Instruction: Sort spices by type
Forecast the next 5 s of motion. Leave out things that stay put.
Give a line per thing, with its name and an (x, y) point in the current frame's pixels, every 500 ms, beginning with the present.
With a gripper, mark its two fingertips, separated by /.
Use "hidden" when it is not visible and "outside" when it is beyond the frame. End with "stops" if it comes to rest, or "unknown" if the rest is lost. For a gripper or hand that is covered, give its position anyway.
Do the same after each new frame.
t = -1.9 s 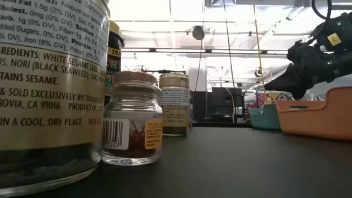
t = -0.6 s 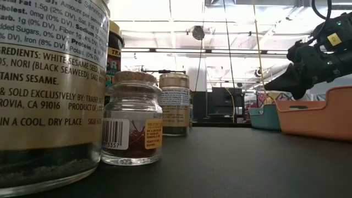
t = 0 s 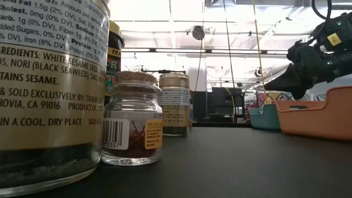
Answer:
left gripper: outside outside outside outside outside outside outside outside outside (132, 8)/(119, 0) (138, 12)/(126, 3)
right gripper: (264, 86)/(266, 89) (264, 86)/(266, 89) (264, 86)/(266, 89) (264, 86)/(266, 89) (264, 86)/(266, 89) (264, 86)/(266, 89) (261, 67)/(263, 69) (260, 15)/(259, 18) outside outside outside

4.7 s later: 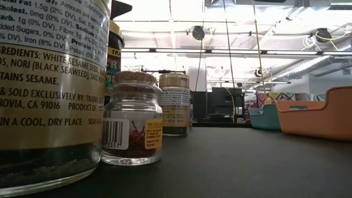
left gripper: (132, 8)/(119, 0) (142, 15)/(130, 5) (151, 21)/(140, 8) (151, 21)/(140, 8) (151, 21)/(140, 8) (150, 21)/(140, 8) (150, 22)/(139, 9) (150, 22)/(139, 9) (149, 23)/(138, 10) stops

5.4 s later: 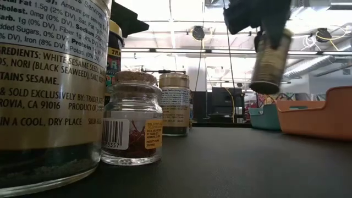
spice jar with gold label and yellow lid: (271, 61) (244, 61) (261, 86) (264, 103) (263, 112) stops
left gripper: (149, 26)/(138, 14) (151, 32)/(142, 21) (152, 34)/(146, 25) (151, 37)/(145, 29) stops
right gripper: (274, 50)/(272, 56) (243, 56)/(251, 58) (257, 83)/(267, 83) (260, 101)/(270, 100) (260, 108)/(270, 106) (260, 107)/(270, 106) (259, 107)/(269, 106) (258, 107)/(269, 105) (257, 107)/(269, 104) (256, 103)/(268, 100) (237, 87)/(248, 87)

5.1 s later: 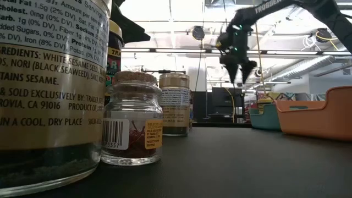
left gripper: (150, 38)/(145, 30) (144, 47)/(140, 40) outside outside outside outside outside outside outside outside outside
right gripper: (232, 84)/(244, 84) (207, 70)/(209, 68) (172, 30)/(167, 16) (138, 34)/(129, 18) (141, 50)/(129, 38) (143, 65)/(129, 58) (147, 80)/(132, 76) (152, 92)/(139, 90) (152, 95)/(146, 94) (171, 84)/(166, 82) (194, 69)/(189, 68)

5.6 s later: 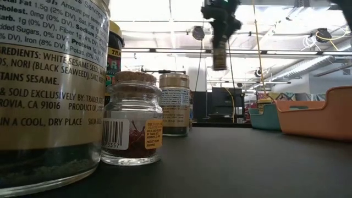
spice jar with gold label and yellow lid: (219, 54) (244, 72) (268, 90) (276, 101) (272, 109) (269, 112) stops
right gripper: (222, 52)/(217, 51) (243, 70)/(245, 68) (263, 88)/(273, 85) (270, 99)/(282, 96) (265, 107)/(278, 104) (262, 109)/(276, 106) (261, 109)/(276, 106) (256, 98)/(271, 97) (250, 85)/(264, 85) (223, 62)/(234, 68) (194, 67)/(208, 74)

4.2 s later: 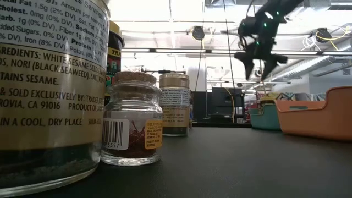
spice jar with gold label and yellow lid: hidden hidden hidden hidden hidden hidden hidden hidden (200, 74) (237, 73) (274, 71)
right gripper: (247, 79)/(261, 80) (211, 64)/(224, 70) (183, 69)/(197, 76) (173, 83)/(186, 86) (173, 93)/(188, 96) (172, 95)/(188, 97) (174, 100)/(186, 103) (175, 100)/(186, 102) (194, 64)/(206, 65) (230, 66)/(243, 64) (266, 68)/(279, 63)

